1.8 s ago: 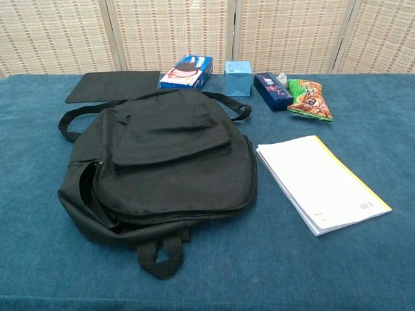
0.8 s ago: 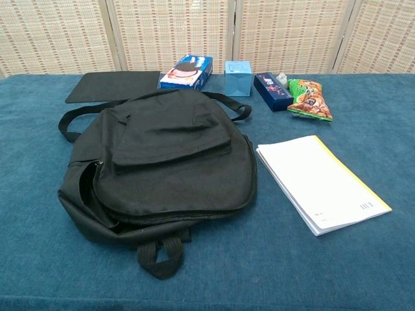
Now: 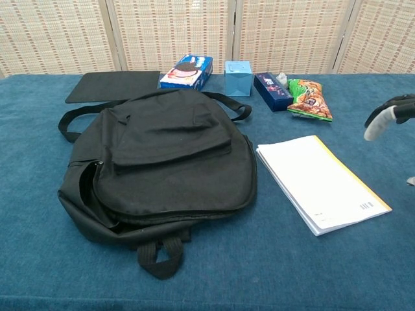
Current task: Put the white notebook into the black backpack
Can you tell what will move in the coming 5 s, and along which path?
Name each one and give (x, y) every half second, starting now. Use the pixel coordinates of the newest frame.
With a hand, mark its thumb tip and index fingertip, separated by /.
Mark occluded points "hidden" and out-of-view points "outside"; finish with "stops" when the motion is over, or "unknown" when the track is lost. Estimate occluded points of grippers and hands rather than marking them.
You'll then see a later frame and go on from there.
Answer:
white notebook with yellow spine: (319, 181) (319, 181) (319, 181) (314, 177) (304, 170) (285, 148) (275, 134) (270, 128) (278, 128) (307, 110) (348, 59)
right robot hand: (408, 181)/(367, 139) (375, 208)/(329, 155) (375, 221)/(330, 165) (363, 217)/(323, 168) (346, 206)/(314, 168) (321, 167)/(298, 149) (304, 144)/(282, 127) (294, 136)/(278, 119) (303, 130)/(297, 121) (337, 99)/(335, 89) outside

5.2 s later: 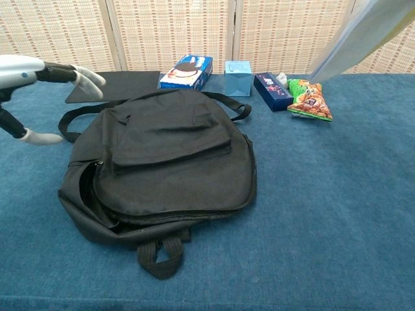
white notebook with yellow spine: (366, 33) (373, 27) (375, 30) (383, 29) (383, 27) (350, 15) (272, 24) (198, 69) (183, 124) (173, 136) (168, 137)
black backpack: (159, 168) (159, 168) (159, 168) (159, 168) (158, 168) (158, 161) (159, 148) (159, 145) (158, 143) (157, 141) (156, 140)
left robot hand: (62, 139)/(101, 97) (97, 181)/(141, 144) (106, 213)/(155, 175) (139, 204)/(176, 168) (151, 157)/(156, 142) (139, 112)/(139, 94) (127, 83)/(125, 66) (128, 75)/(126, 58) (125, 70)/(123, 53) (121, 67)/(119, 51) (120, 67)/(118, 50)
right robot hand: outside outside outside outside outside outside outside (224, 43)/(220, 21) (208, 100)/(203, 85) (191, 142)/(190, 133) (186, 145)/(186, 137)

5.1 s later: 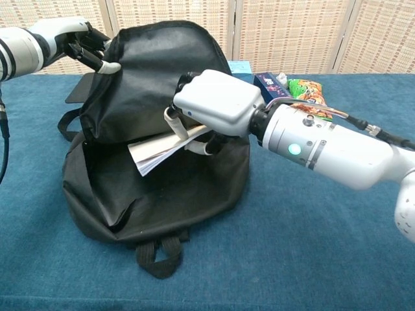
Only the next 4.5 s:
white notebook with yellow spine: (167, 137) (166, 138) (166, 144) (170, 146) (171, 148) hidden hidden hidden hidden hidden
black backpack: (156, 139) (156, 139) (154, 139) (155, 143) (156, 162) (157, 167) stops
left robot hand: (119, 67)/(118, 50) (118, 68)/(116, 51) (113, 69)/(112, 53) (108, 84)/(108, 69) (102, 121)/(109, 101) (49, 101)/(57, 76) outside outside outside outside
right robot hand: (185, 146)/(185, 138) (189, 148)/(168, 122) (197, 157)/(139, 99) (252, 125)/(193, 49) (344, 76)/(350, 0) (391, 19)/(407, 0) outside outside outside outside

